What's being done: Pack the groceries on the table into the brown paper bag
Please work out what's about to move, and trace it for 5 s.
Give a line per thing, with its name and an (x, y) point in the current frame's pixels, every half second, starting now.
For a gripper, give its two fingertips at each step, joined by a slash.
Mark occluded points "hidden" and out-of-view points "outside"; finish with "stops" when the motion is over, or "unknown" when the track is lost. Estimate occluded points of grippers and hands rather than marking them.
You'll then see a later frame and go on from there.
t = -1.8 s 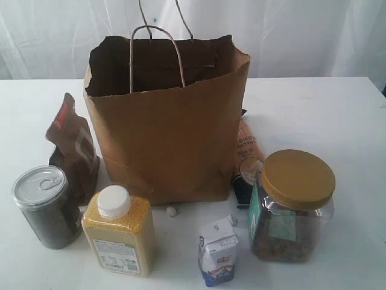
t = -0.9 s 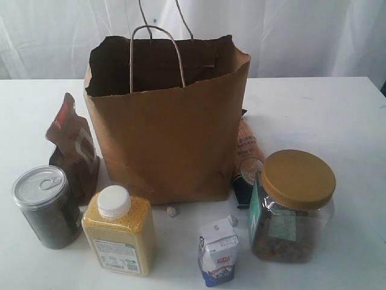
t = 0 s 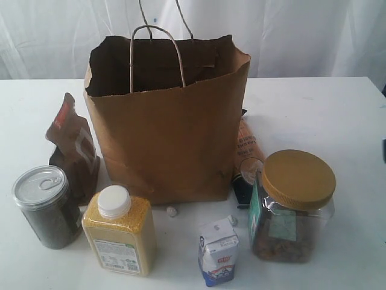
clear nut jar with gold lid: (291, 207) (291, 207) (291, 207) (291, 207) (291, 207) (290, 206) (290, 205) (288, 155) (285, 73) (268, 4) (218, 5)
robot's right gripper: outside (306, 158)/(357, 142) (299, 161)/(343, 138) (275, 181)/(327, 154) (264, 180)/(314, 154) (262, 190)/(311, 164) (264, 196)/(308, 171) (261, 157)/(310, 135) (264, 9)/outside outside outside

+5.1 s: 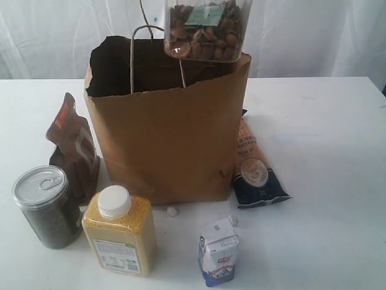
clear nut jar with gold lid: (209, 6) (200, 25) (188, 45) (180, 57) (168, 76) (151, 97) (153, 114) (153, 130) (153, 139) stops
brown paper bag: (167, 120) (168, 121) (167, 121) (159, 119) (156, 120) (145, 126) (147, 129) stops
small white lump: (171, 211) (171, 211) (171, 211) (171, 211) (172, 212) (174, 215) (175, 216) (176, 218) stops
robot's right gripper: outside outside outside (141, 13)/(194, 1) (130, 43)/(180, 31) (113, 66)/(164, 55) (113, 84)/(163, 73) (122, 102)/(170, 88) (119, 117)/(165, 101) (117, 121)/(164, 105) (110, 112)/(162, 95)

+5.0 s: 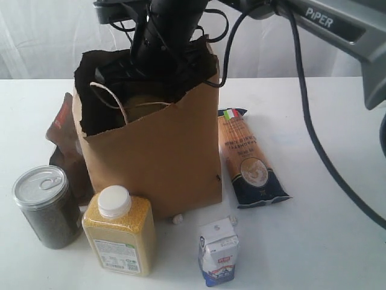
robot's right gripper: (110, 112)/(162, 95) (102, 112)/(156, 94) (108, 74)/(167, 53) (120, 68)/(182, 46) (147, 56)/(212, 28) (229, 66)/(245, 59) (322, 210)/(322, 210) (338, 219)/(338, 219) outside outside outside

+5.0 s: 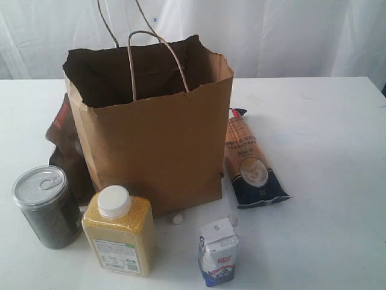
dark can with silver pull-tab lid: (48, 207) (48, 207) (48, 207) (48, 207) (48, 207) (48, 207) (48, 207) (48, 207) (48, 207) (48, 207) (36, 214)
robot's left gripper: outside outside outside outside outside outside outside/(52, 195) (11, 172)/(67, 191) (21, 180)/(75, 199) (25, 191)/(76, 211) (23, 197)/(64, 214)

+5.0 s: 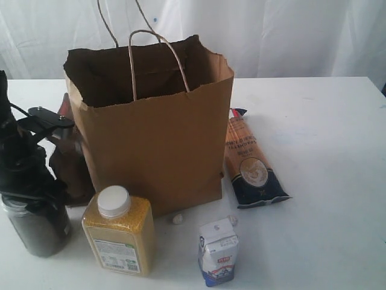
dark can with silver pull-tab lid: (36, 214) (6, 151) (33, 10) (88, 32) (120, 56) (145, 80) (159, 78) (176, 78) (158, 51) (141, 34) (134, 50)
brown paper bag: (150, 124) (150, 124) (150, 124) (150, 124) (151, 124) (154, 124) (152, 125) (150, 129) (152, 124) (153, 123) (157, 127)
robot's left gripper: (23, 197)/(64, 214) outside/(21, 145) outside (70, 7)/(116, 13) (116, 50)/(157, 64) (137, 73)/(174, 88) (151, 50)/(188, 63) (174, 76)/(209, 90) (147, 33)/(185, 52) (126, 7)/(166, 30) (124, 23)/(163, 46)

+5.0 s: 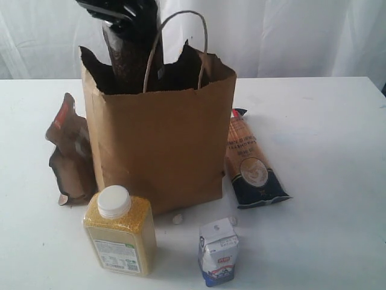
dark can with silver pull-tab lid: (134, 50) (121, 32) (129, 35) (145, 51) (162, 75) (169, 83) (175, 90) (177, 91) (176, 91) (175, 91) hidden
robot's left gripper: (124, 23)/(163, 46) (109, 5)/(149, 32) outside/(145, 4) (134, 29)/(173, 48) (153, 61)/(189, 77) (161, 75)/(196, 90) (169, 71)/(204, 85) (172, 69)/(208, 82) (166, 71)/(201, 86) (167, 77)/(201, 91) (161, 75)/(206, 90)

